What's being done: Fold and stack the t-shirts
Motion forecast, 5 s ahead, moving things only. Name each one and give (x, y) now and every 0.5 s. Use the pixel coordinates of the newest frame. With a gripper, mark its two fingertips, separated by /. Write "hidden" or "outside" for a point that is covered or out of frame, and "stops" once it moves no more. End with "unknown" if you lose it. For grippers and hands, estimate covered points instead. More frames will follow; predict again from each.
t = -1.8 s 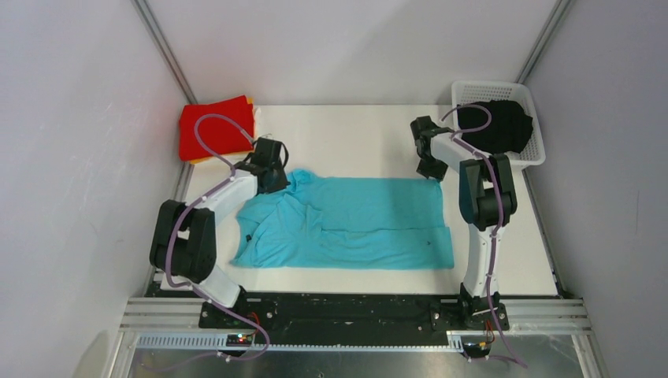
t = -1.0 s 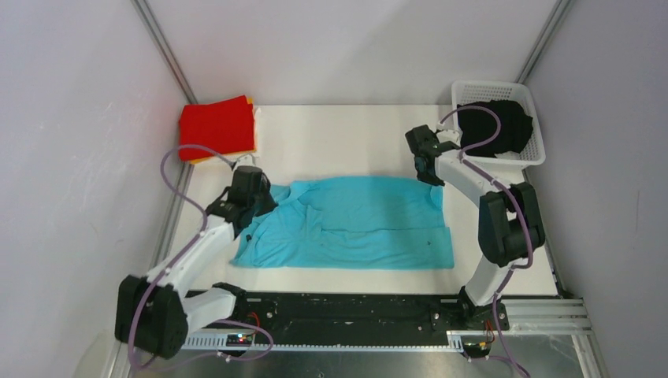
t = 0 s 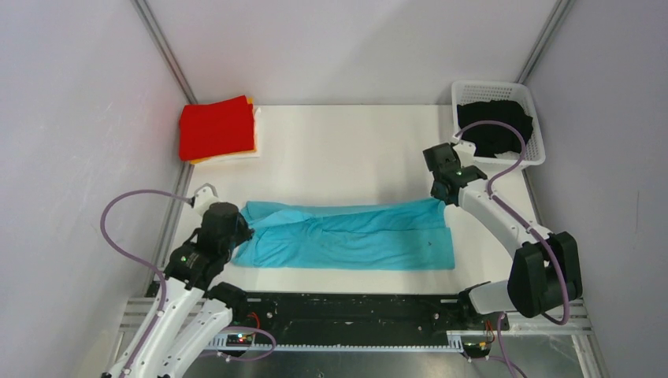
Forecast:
turquoise t-shirt: (345, 236) (344, 237) (344, 237) (350, 224) (355, 215) stops
robot's left gripper: (245, 223)/(245, 223) (244, 232)/(244, 232) (234, 241)/(257, 220) (281, 223)/(304, 209) (337, 136)/(353, 121) (348, 130)/(361, 115) (338, 122)/(350, 106) (326, 121)/(346, 110) (316, 253)/(342, 258) (321, 287)/(345, 296) (342, 297)/(343, 298)
robot's right gripper: (448, 194)/(448, 194) (443, 226)/(460, 230) (432, 218)/(463, 231) (389, 224)/(416, 231) (358, 265)/(381, 255) (350, 293)/(367, 278) (341, 265)/(360, 254) (375, 259)/(399, 255) (391, 280)/(401, 280) (394, 288)/(395, 288) (393, 289)/(394, 289)

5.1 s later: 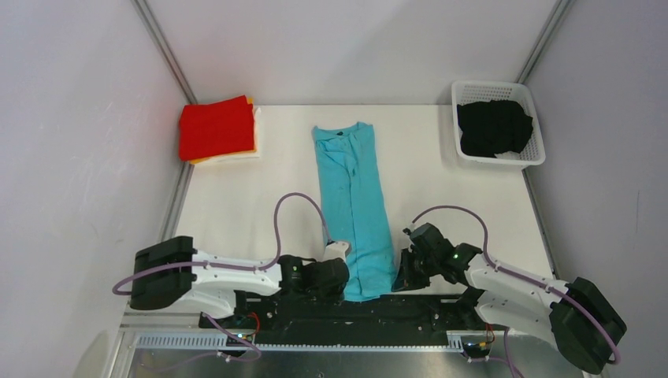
turquoise t-shirt: (354, 213) (354, 209) (352, 187) (351, 179) (351, 179) (351, 179) (351, 179) (349, 175) stops
robot's left gripper: (343, 297)/(343, 297) (341, 280)/(341, 280) (336, 226)/(336, 226) (329, 193)/(329, 193) (324, 188)/(332, 186) (304, 187)/(330, 182) (297, 225)/(324, 219) (297, 233)/(323, 226) (318, 227)/(327, 224) (325, 227)/(329, 225) (328, 222)/(328, 222)
robot's right gripper: (393, 289)/(393, 289) (387, 283)/(387, 283) (374, 223)/(374, 223) (376, 183)/(376, 183) (370, 176)/(374, 178) (363, 174)/(386, 180) (337, 187)/(354, 193) (335, 168)/(351, 175) (381, 190)/(402, 198) (384, 203)/(404, 211) (380, 217)/(393, 220)

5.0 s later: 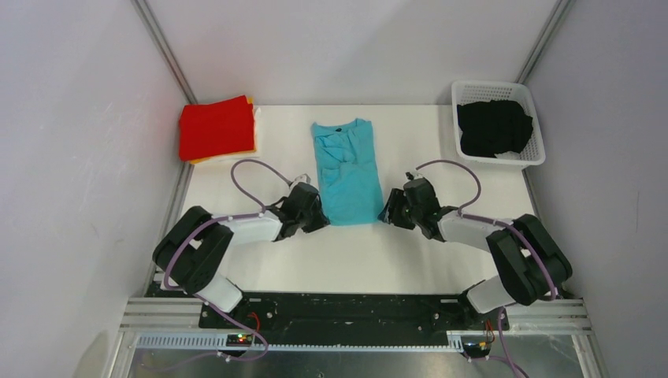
turquoise t-shirt: (348, 173) (351, 188) (360, 224) (361, 209) (361, 200) (362, 196) (361, 195) (361, 195) (361, 195) (363, 196) (366, 198)
robot's left gripper: (328, 222)/(328, 222) (328, 234)/(328, 234) (326, 279)/(326, 279) (329, 238)/(329, 238) (326, 190)/(326, 190) (332, 167)/(332, 167) (333, 166)/(333, 166) (323, 159)/(348, 154) (339, 190)/(360, 184) (332, 206)/(353, 199) (330, 184)/(351, 178)
robot's right gripper: (380, 216)/(392, 220) (375, 234)/(375, 234) (385, 283)/(385, 283) (396, 250)/(396, 250) (401, 206)/(401, 206) (403, 182)/(403, 182) (398, 177)/(398, 177) (392, 158)/(413, 169) (360, 197)/(375, 207) (371, 203)/(383, 215) (377, 184)/(391, 194)

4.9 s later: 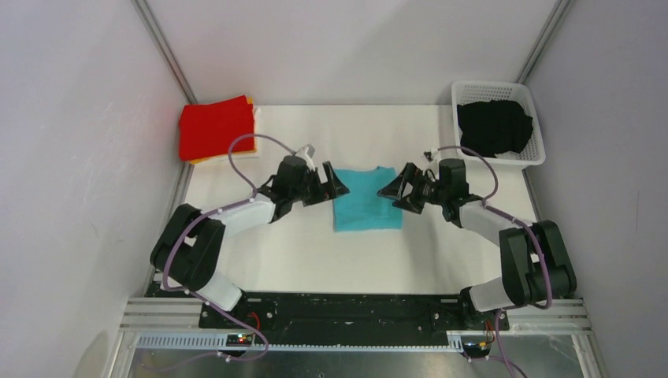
turquoise t-shirt: (366, 198) (366, 197) (364, 194) (364, 194) (364, 194) (365, 193) (334, 187) (305, 148) (255, 122) (250, 116) (245, 109)
robot's left gripper: (326, 196)/(348, 190) (340, 171)/(360, 164) (335, 173)/(355, 165) (311, 164)/(335, 157) (324, 196)/(343, 191) (344, 196)/(347, 195) (315, 178)/(315, 178) (287, 131)/(287, 131) (250, 106)/(250, 106) (245, 101)/(245, 101) (239, 85)/(239, 85)
robot's right gripper: (378, 192)/(392, 203) (369, 162)/(383, 174) (374, 156)/(386, 170) (418, 143)/(439, 154) (455, 169)/(476, 187) (455, 171)/(476, 190) (453, 171)/(475, 190) (452, 171)/(473, 189) (447, 172)/(468, 190) stops

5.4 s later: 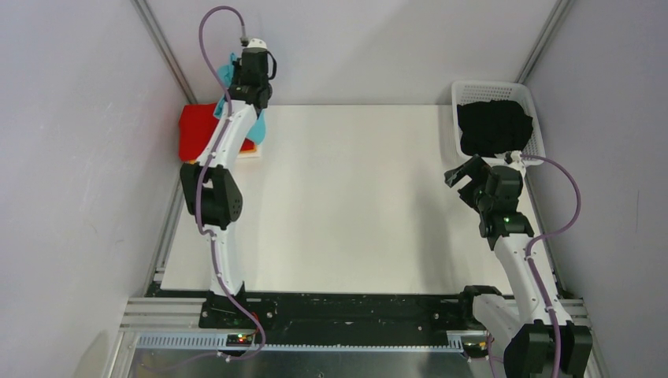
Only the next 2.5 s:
turquoise t-shirt: (240, 102) (224, 112) (221, 122) (217, 125) stops
robot's left gripper: (233, 87)/(233, 87) (207, 97)/(207, 97) (201, 114)/(203, 114) (188, 119)/(215, 117) (212, 110)/(241, 99) (250, 211)/(279, 203)
robot's right gripper: (448, 173)/(468, 192) (449, 173)/(470, 192) (449, 173)/(470, 192) (449, 172)/(470, 192) (443, 186)/(466, 203) (435, 207)/(458, 221)

